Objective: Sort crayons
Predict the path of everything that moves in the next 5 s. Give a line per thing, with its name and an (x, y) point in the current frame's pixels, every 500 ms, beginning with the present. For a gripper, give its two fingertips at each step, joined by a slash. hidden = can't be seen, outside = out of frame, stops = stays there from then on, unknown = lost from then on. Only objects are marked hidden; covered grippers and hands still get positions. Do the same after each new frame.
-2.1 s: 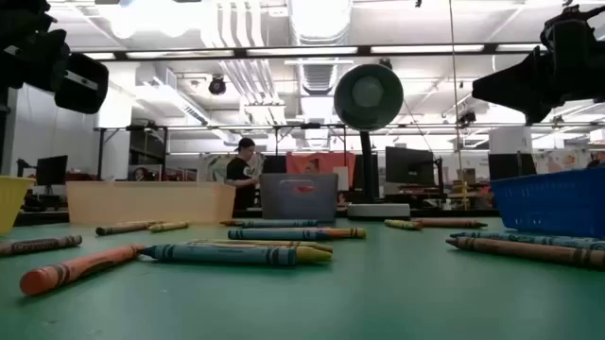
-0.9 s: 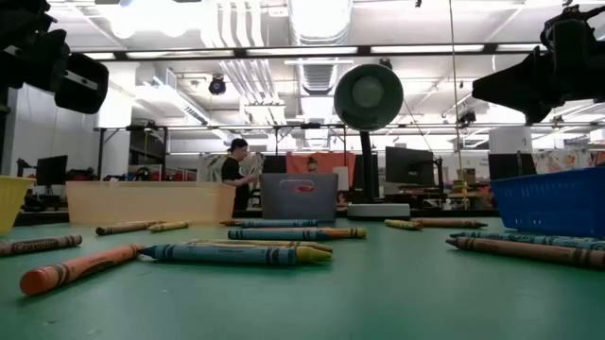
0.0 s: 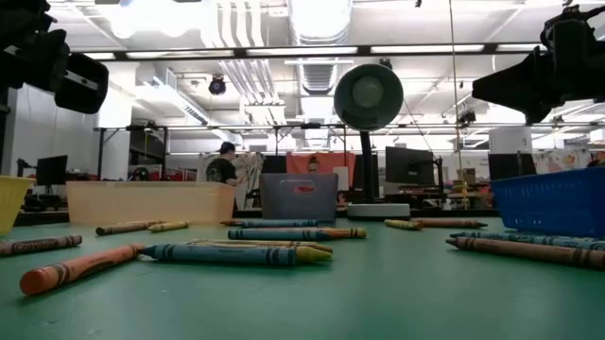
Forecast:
robot's left gripper: (54, 36)/(31, 24) (57, 37)/(34, 26) outside outside (164, 25)/(158, 14) (191, 41)/(185, 30) (225, 60)/(219, 53) (210, 17)/(204, 7) (201, 4)/outside (202, 6)/(202, 0) (204, 12)/(204, 7)
robot's right gripper: (472, 99)/(471, 104) (472, 99)/(471, 104) (470, 75)/(469, 87) (450, 27)/(451, 41) (456, 54)/(459, 64) (450, 81)/(453, 88) (411, 78)/(415, 88) (353, 70)/(357, 78) (309, 120)/(311, 120) (301, 190)/(301, 187) (301, 195)/(299, 194)

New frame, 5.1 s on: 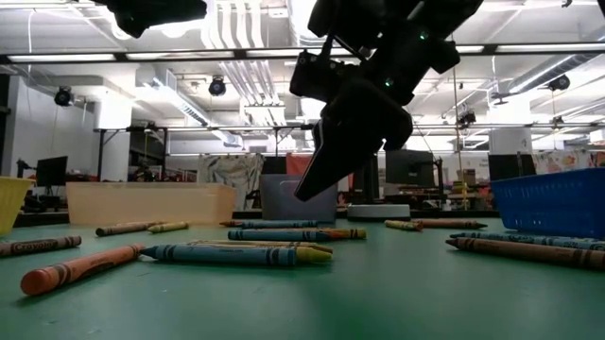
red-orange crayon: (308, 232) (308, 232) (308, 232) (308, 232) (308, 232) (351, 212) (423, 179) (496, 146) hidden hidden hidden
robot's left gripper: (204, 12)/(204, 7) (204, 12)/(204, 7) (204, 12)/(204, 7) (204, 12)/(204, 7) (204, 13)/(204, 8) (204, 14)/(204, 8) (205, 9)/(206, 3) (207, 3)/outside outside outside outside
robot's right gripper: (301, 196)/(300, 195) (321, 221)/(318, 218) (316, 223)/(315, 219) (313, 223)/(311, 219) (307, 240)/(306, 235) (306, 235)/(305, 235) (317, 173)/(317, 173) (491, 131)/(490, 131) outside outside (600, 171)/outside

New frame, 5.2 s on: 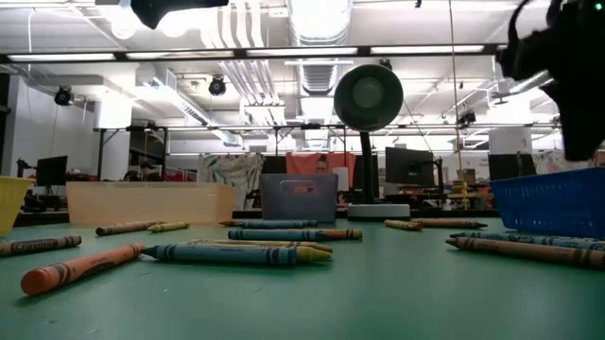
yellow-green crayon: (168, 227) (168, 227) (168, 227) (168, 227) (168, 227) (168, 227) (168, 227) (169, 227) (171, 227) (174, 219) (177, 181)
robot's left gripper: outside (218, 27)/(221, 18) (194, 89)/(196, 85) (170, 155)/(173, 152) (175, 170)/(178, 168) (173, 194)/(180, 191) (175, 208)/(188, 205) (173, 222)/(187, 221) (175, 227)/(185, 227) (180, 226)/(181, 226) (188, 196)/(188, 196)
robot's right gripper: (574, 155)/(582, 155) (475, 89)/(479, 92) (429, 56)/(431, 57) (414, 59)/(415, 59) (402, 62)/(404, 62) (405, 73)/(407, 73) stops

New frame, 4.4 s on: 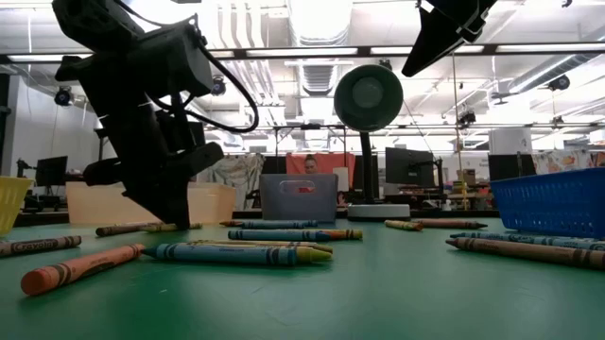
yellow-green crayon: (173, 227) (176, 188) (179, 150) (179, 148) (178, 166) (188, 172) hidden hidden hidden hidden hidden
robot's left gripper: (180, 227)/(182, 227) (185, 207)/(185, 207) (188, 143)/(188, 143) (182, 144)/(182, 144) (185, 159)/(185, 159) (188, 179)/(188, 179) (194, 185)/(194, 185) (198, 177)/(198, 177) (208, 136)/(209, 135) (230, 89)/(230, 85) (243, 74)/(243, 70)
robot's right gripper: (405, 73)/(407, 73) (407, 75)/(409, 75) (408, 76)/(410, 77) (409, 76)/(411, 77) (409, 76)/(410, 77) (410, 76)/(411, 77) (410, 76)/(411, 77) (408, 76)/(409, 76) (388, 59)/(390, 61) (380, 49)/(382, 52) (376, 46)/(379, 50)

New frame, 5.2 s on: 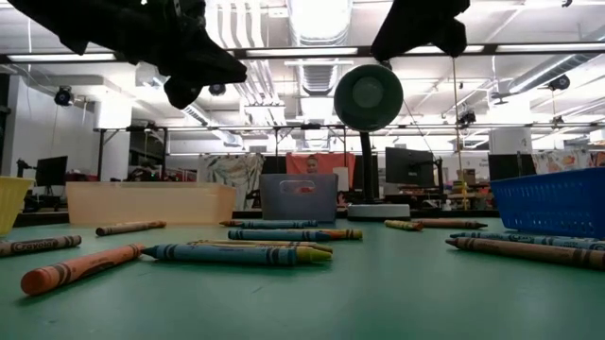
blue crayon: (275, 225) (275, 225) (275, 225) (275, 225) (275, 225) (275, 225) (275, 225) (274, 225) (272, 225) (271, 220) (269, 199)
robot's left gripper: (243, 75)/(243, 70) (246, 86)/(246, 82) (243, 70)/(243, 66) (231, 39)/(230, 35) (235, 25)/(234, 21) (229, 21)/(228, 17) stops
robot's right gripper: (374, 56)/(376, 60) (369, 89)/(371, 92) (315, 112)/(316, 113) (303, 126)/(304, 127) (271, 141)/(274, 141) (274, 172)/(276, 171) (278, 205)/(280, 203) (278, 212)/(281, 210) (278, 226)/(281, 224) (279, 232)/(280, 231) (278, 203)/(278, 203)

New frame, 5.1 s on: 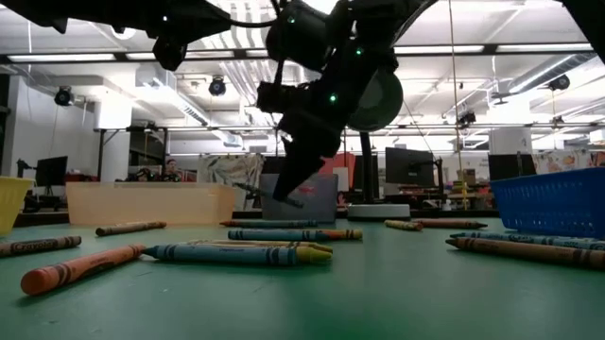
blue crayon: (268, 195) (262, 135) (245, 43) (241, 33) (238, 22) (234, 13) (219, 35) (131, 77) (24, 92) hidden hidden
robot's left gripper: (228, 21)/(227, 17) (214, 18)/(213, 13) (218, 12)/(213, 0) (233, 15)/outside (254, 9)/outside outside (248, 13)/(248, 13) (147, 95)/(147, 95) outside outside (10, 101)/(12, 99)
robot's right gripper: (279, 194)/(279, 194) (267, 134)/(267, 134) (247, 43)/(247, 43) (237, 14)/(237, 14) (238, 17)/(238, 17) (236, 13)/(238, 21) (267, 25)/(271, 42) (286, 45)/(289, 59) (286, 46)/(289, 59) (282, 34)/(284, 47) (303, 23)/(305, 39)

